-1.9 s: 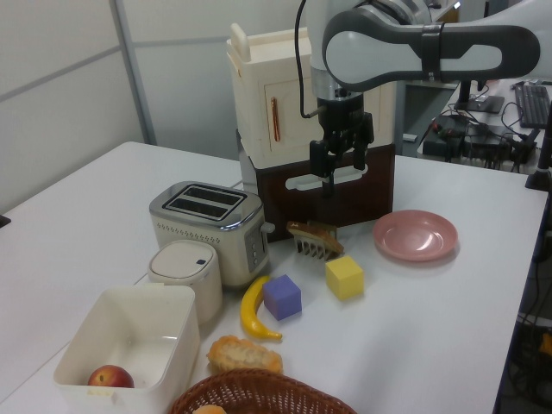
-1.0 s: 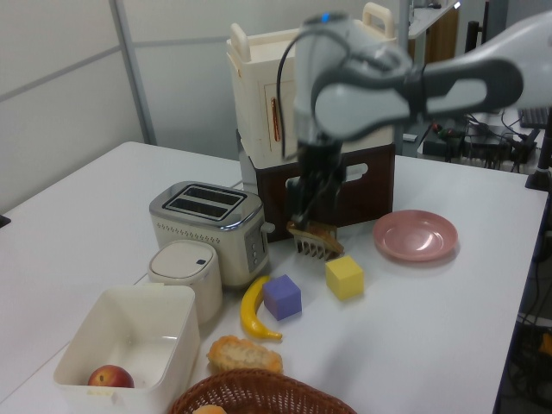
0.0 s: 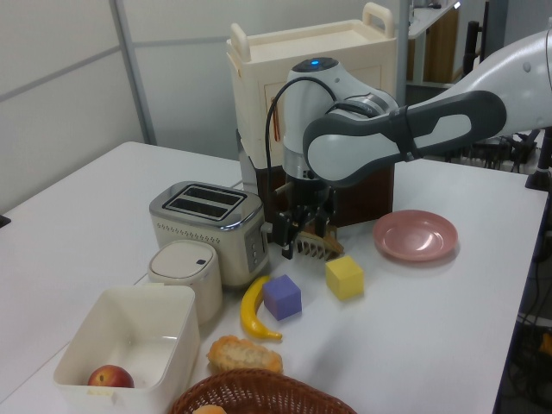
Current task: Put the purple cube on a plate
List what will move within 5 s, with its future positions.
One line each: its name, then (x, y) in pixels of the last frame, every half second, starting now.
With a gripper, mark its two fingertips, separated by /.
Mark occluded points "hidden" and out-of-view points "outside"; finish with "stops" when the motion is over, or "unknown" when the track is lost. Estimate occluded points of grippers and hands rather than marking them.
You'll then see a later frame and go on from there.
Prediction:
gripper: (318, 235)/(288, 255) (308, 242)/(275, 260) (300, 259)/(264, 273) (306, 268)/(268, 278) (304, 276)/(267, 286) (305, 279)/(269, 290) (301, 284)/(270, 295) (288, 292)/(286, 293) (281, 278)/(279, 279) (289, 277)/(275, 282) (299, 264)/(263, 277)

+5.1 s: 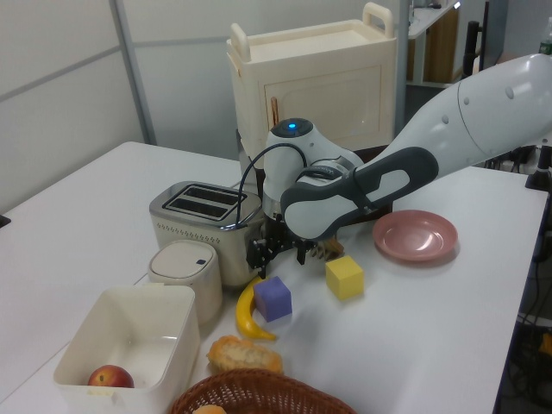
purple cube: (273, 298) (273, 298) (273, 298) (273, 298) (274, 298) (275, 299) (275, 299) (275, 299) (275, 295) (295, 261) (345, 212)
gripper: (299, 263)/(263, 276) (286, 274)/(251, 289) (280, 280)/(246, 295) (281, 281)/(246, 296) (281, 281)/(247, 296) (281, 276)/(246, 291) (284, 279)/(250, 294) (289, 283)/(255, 299) (282, 288)/(262, 298) (293, 255)/(274, 263) (357, 192)/(338, 201)

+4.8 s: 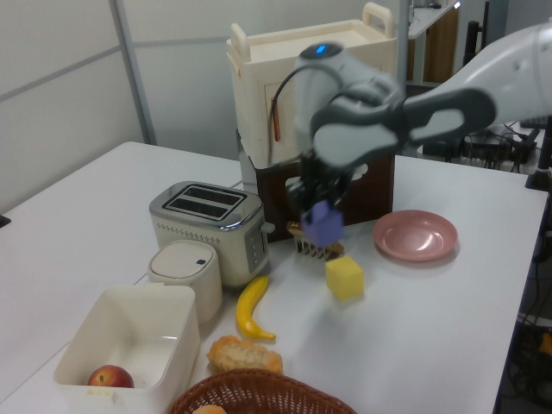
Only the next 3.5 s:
purple cube: (323, 223) (377, 196) (396, 202) (402, 209) (409, 221) (415, 229) stops
gripper: (327, 215)/(306, 224) (390, 181)/(371, 189) (404, 194)/(386, 201) (410, 200)/(392, 208) (412, 201)/(393, 211) (418, 196)/(387, 211) (367, 172)/(336, 191) (306, 189)/(273, 212)

